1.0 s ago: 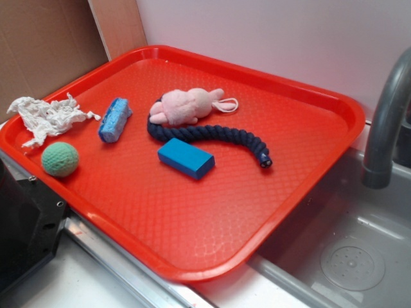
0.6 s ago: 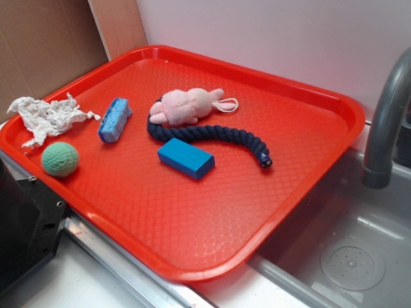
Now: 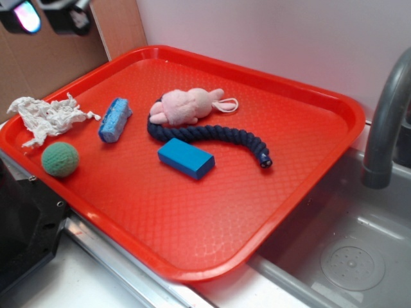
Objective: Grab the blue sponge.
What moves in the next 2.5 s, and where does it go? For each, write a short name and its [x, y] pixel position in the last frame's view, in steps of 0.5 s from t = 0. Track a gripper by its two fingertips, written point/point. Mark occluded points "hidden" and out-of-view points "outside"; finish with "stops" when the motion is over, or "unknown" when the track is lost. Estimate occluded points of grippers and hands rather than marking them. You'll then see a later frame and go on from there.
blue sponge: [114, 120] [114, 120] [114, 120] [98, 94] [81, 69] [68, 48]
pink plush bunny: [186, 106] [186, 106] [186, 106] [189, 106] [193, 105] [195, 105]
robot's right gripper: [43, 31]/[83, 33] [83, 66]/[127, 68] [98, 93]/[139, 98] [113, 116]/[151, 123] [109, 103]/[128, 109] [69, 21]/[84, 24]

